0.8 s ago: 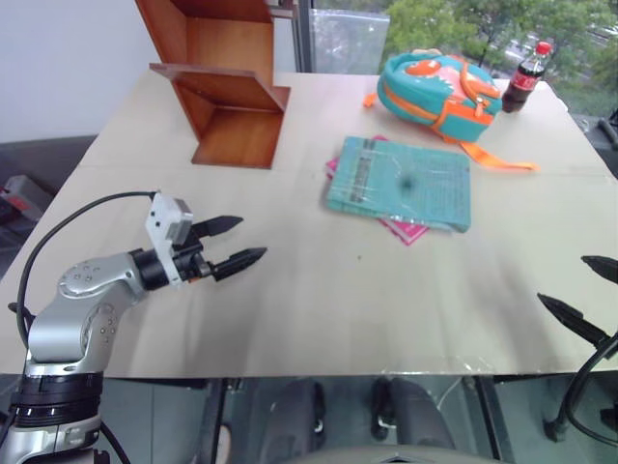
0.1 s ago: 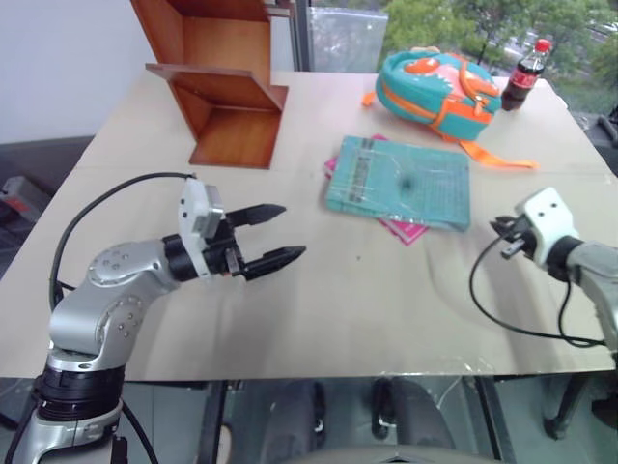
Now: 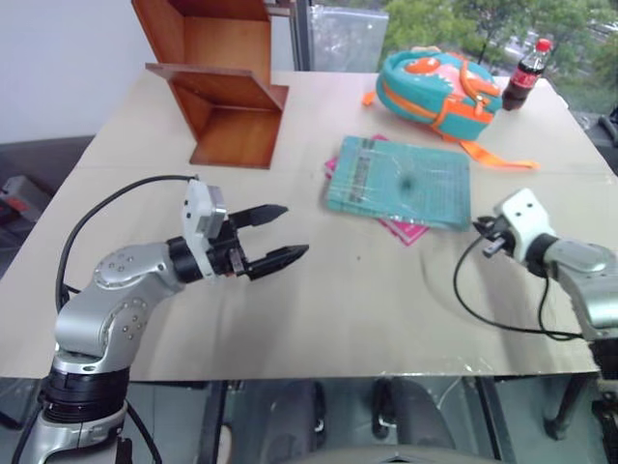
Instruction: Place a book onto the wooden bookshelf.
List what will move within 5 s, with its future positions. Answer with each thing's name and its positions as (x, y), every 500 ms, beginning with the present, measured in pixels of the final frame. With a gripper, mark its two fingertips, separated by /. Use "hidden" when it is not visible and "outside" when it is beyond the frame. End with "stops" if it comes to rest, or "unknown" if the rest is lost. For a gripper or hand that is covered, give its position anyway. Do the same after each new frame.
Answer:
teal plastic-wrapped book: (400, 183) (369, 180) (365, 181) (375, 181) (376, 176) (373, 108) (369, 41) (237, 5) (210, 41) (208, 56) (224, 61)
left gripper: (289, 209)/(310, 246) (288, 223)/(314, 250) (346, 212)/(351, 210) (353, 191)/(360, 181) (347, 191)/(350, 184) (330, 114)/(335, 116) (312, 37)/(321, 49) outside (246, 37)/(254, 55) (151, 41)/(162, 60) (260, 155)/(277, 182)
right gripper: (472, 223)/(478, 218) (420, 225)/(424, 218) (454, 265)/(489, 222) (438, 245)/(478, 203) (437, 239)/(479, 196) (423, 226)/(462, 183) (408, 213)/(446, 171) (400, 196)/(439, 151) (402, 130)/(457, 59) (412, 140)/(463, 68) (421, 219)/(458, 166)

